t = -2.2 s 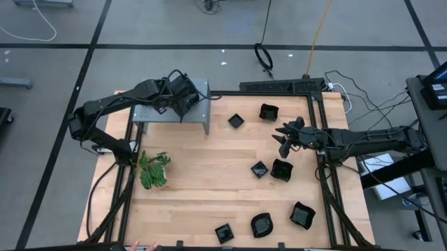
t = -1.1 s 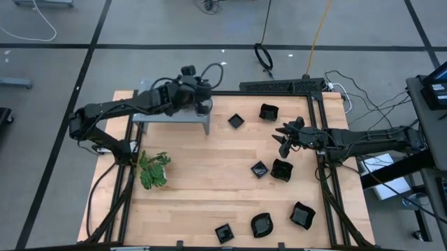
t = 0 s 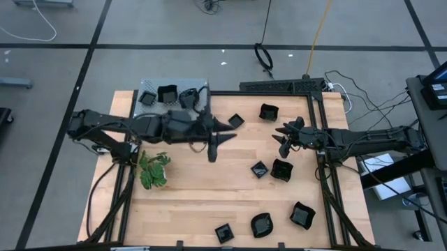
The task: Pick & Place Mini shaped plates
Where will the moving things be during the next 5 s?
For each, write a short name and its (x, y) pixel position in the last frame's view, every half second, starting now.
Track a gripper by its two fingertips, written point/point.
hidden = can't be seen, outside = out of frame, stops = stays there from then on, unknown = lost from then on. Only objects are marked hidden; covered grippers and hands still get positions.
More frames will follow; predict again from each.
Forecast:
robot's left gripper: (236, 129)/(237, 135) (237, 165)/(237, 171) (245, 167)/(246, 173) (252, 163)/(252, 168) (252, 168)/(250, 172) (254, 170)/(252, 175) (261, 166)/(259, 171) (258, 171)/(256, 176) (257, 171)/(255, 175) (259, 168)/(256, 172) (255, 169)/(255, 169)
robot's right gripper: (272, 134)/(275, 129) (269, 141)/(270, 136) (283, 135)/(283, 129) (284, 135)/(285, 128) (284, 135)/(284, 129) (284, 135)/(284, 129) (284, 135)/(284, 129) (282, 136)/(283, 130) stops

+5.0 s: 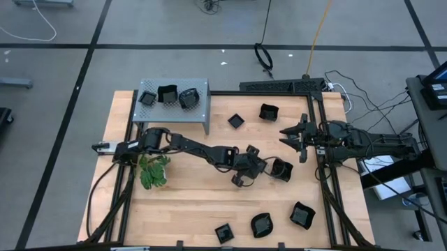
small black square plate: (259, 165) (253, 144) (218, 114) (191, 102) hidden hidden hidden hidden hidden hidden (147, 97)
robot's left gripper: (255, 169)/(255, 169) (259, 152)/(259, 152) (213, 121)/(213, 121) (181, 108)/(181, 109) (161, 92)/(161, 92) (149, 97)/(150, 98) (150, 100)/(151, 101) (148, 98)/(151, 100) (158, 95)/(167, 101) (191, 112)/(198, 121) (218, 147)/(222, 158)

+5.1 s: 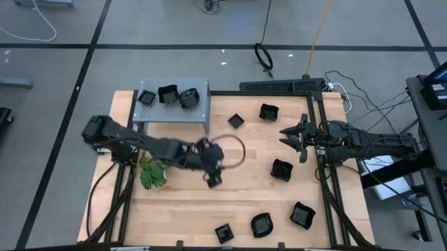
small black square plate: (224, 234) (224, 234) (224, 234) (224, 234) (224, 234) (232, 219) (236, 192) (207, 152) (178, 122) (149, 97) (145, 96)
robot's left gripper: (222, 157)/(226, 168) (227, 201)/(229, 212) (222, 218)/(223, 230) (221, 222)/(222, 233) (222, 225)/(222, 231) (233, 223)/(233, 224) (240, 185)/(240, 185) (214, 145)/(214, 145) (176, 111)/(176, 111) (149, 90)/(150, 90) (142, 92)/(142, 92)

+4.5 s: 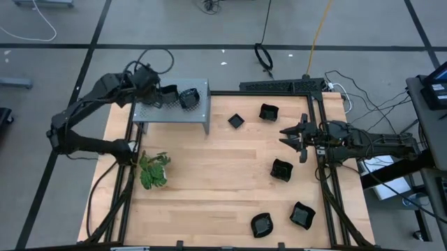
robot's left gripper: (149, 90)/(150, 90) (142, 92)/(142, 92) (142, 91)/(142, 91) (143, 91)/(143, 92) (141, 90)/(147, 92) (180, 86)/(185, 89) (207, 91)/(210, 96) (213, 110)/(215, 115) (216, 118)/(217, 123) stops
robot's right gripper: (280, 137)/(280, 131) (280, 137)/(280, 131) (280, 137)/(280, 131) (280, 137)/(280, 131) (280, 137)/(280, 131) (280, 137)/(280, 131) (280, 137)/(280, 131) (280, 137)/(280, 131) (282, 132)/(282, 126) (282, 130)/(282, 123) (272, 132)/(272, 126)

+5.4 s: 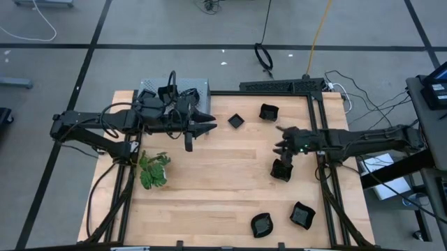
black wavy-edged square dish: (281, 170) (281, 170) (273, 168) (265, 166) (248, 163) (218, 159) (214, 159) (214, 159) (214, 159) (214, 160) (216, 155)
robot's left gripper: (217, 118)/(217, 125) (217, 118)/(217, 124) (217, 118)/(217, 124) (217, 119)/(217, 125) (217, 119)/(217, 125) (217, 119)/(217, 124) (217, 119)/(217, 124) (211, 134)/(212, 140) (213, 162)/(212, 169) (212, 162)/(209, 170) (211, 166)/(211, 166)
robot's right gripper: (272, 150)/(274, 145) (283, 162)/(285, 157) (278, 163)/(279, 158) (273, 163)/(273, 163) (243, 152)/(243, 152) (215, 150)/(215, 150) (213, 151)/(214, 148) (227, 144)/(229, 138) (255, 138)/(255, 132) (262, 142)/(263, 137) (267, 145)/(267, 140)

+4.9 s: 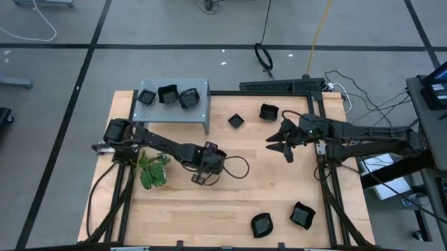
black wavy-edged square dish: (215, 158) (217, 146) (187, 91) (172, 87) hidden hidden hidden (167, 92) stops
robot's left gripper: (211, 165)/(210, 166) (214, 155)/(214, 156) (191, 102)/(191, 102) (178, 93)/(178, 94) (168, 99)/(168, 99) (167, 95)/(169, 99) (173, 89)/(176, 95) (211, 97)/(214, 104) (230, 124)/(232, 131) (244, 128)/(246, 134) (241, 125)/(243, 130)
robot's right gripper: (266, 145)/(266, 140) (267, 148)/(267, 143) (266, 146)/(265, 143) (277, 143)/(274, 138) stops

